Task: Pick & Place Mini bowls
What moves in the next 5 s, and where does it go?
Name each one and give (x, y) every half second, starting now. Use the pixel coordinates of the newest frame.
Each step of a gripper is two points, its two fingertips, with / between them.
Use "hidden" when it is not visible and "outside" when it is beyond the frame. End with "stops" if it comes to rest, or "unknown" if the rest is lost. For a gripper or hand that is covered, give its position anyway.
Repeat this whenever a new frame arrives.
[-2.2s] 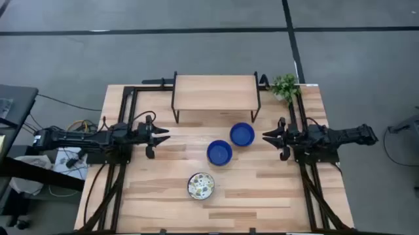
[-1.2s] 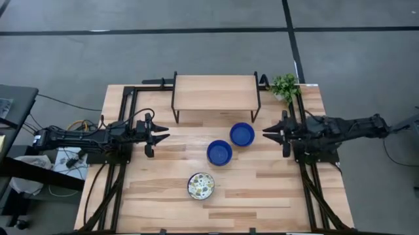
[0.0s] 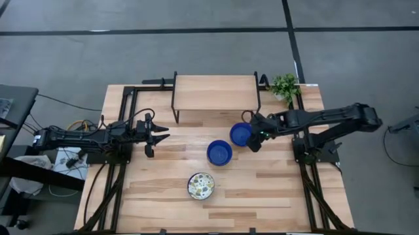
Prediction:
robot's right gripper: (251, 135)/(253, 133) (255, 137)/(257, 135) (256, 134)/(258, 133) (252, 135)/(258, 130) (252, 130)/(259, 126) (250, 133)/(257, 129) (250, 139)/(256, 134) (246, 136)/(253, 132) (248, 136)/(252, 134) stops

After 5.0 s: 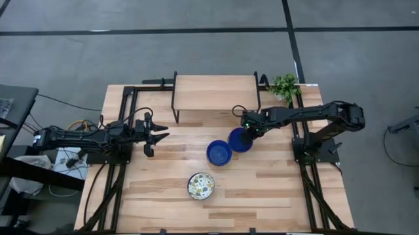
blue mini bowl: (240, 140) (240, 140) (245, 140) (251, 141) (258, 154) (259, 167) (241, 165) (223, 166) (229, 173) (244, 178) (250, 175)
robot's right gripper: (250, 135)/(250, 135) (250, 135)/(250, 135) (251, 131)/(251, 131) (260, 133)/(260, 133) (268, 151)/(268, 151) (267, 157)/(267, 157) (243, 157)/(243, 157) (221, 149)/(221, 149) (227, 159)/(227, 159) (229, 161)/(229, 161) (224, 147)/(224, 147)

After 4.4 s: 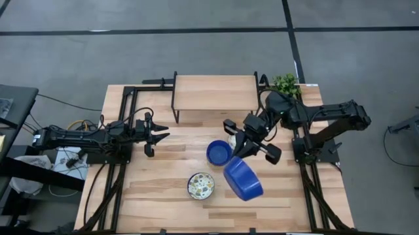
blue mini bowl: (243, 178) (249, 176) (255, 173) (261, 171) (253, 160) (242, 133) (234, 105) (238, 87) (240, 83) (236, 88) (240, 90)
robot's right gripper: (232, 162)/(232, 162) (220, 147)/(220, 147) (251, 152)/(251, 152) (267, 159)/(267, 159) (256, 149)/(256, 149) (250, 122)/(250, 122) (240, 94)/(240, 94) (249, 78)/(249, 78) (247, 79)/(247, 79) (245, 81)/(245, 81) (248, 84)/(248, 84)

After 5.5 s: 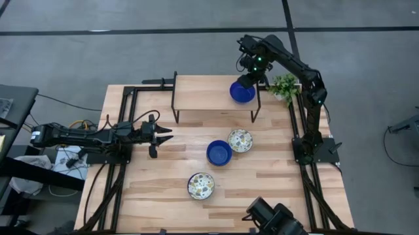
robot's right gripper: (251, 85)/(251, 85) (250, 83)/(250, 83) (248, 83)/(248, 82) (249, 82)/(251, 80) (259, 82)/(261, 79) (269, 112)/(270, 109) (261, 132)/(261, 129) (241, 153)/(241, 149) (230, 151)/(230, 147) (225, 146)/(226, 143) (226, 145)/(227, 142)

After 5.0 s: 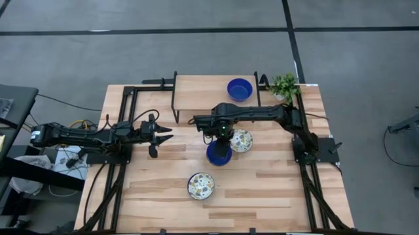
robot's right gripper: (226, 145)/(227, 142) (229, 146)/(230, 143) (222, 146)/(224, 143) (227, 150)/(229, 147) (229, 152)/(231, 149) (247, 150)/(249, 147) (241, 150)/(243, 148) (228, 153)/(231, 151) (227, 153)/(229, 151) (230, 153)/(233, 151) (230, 151)/(232, 149)

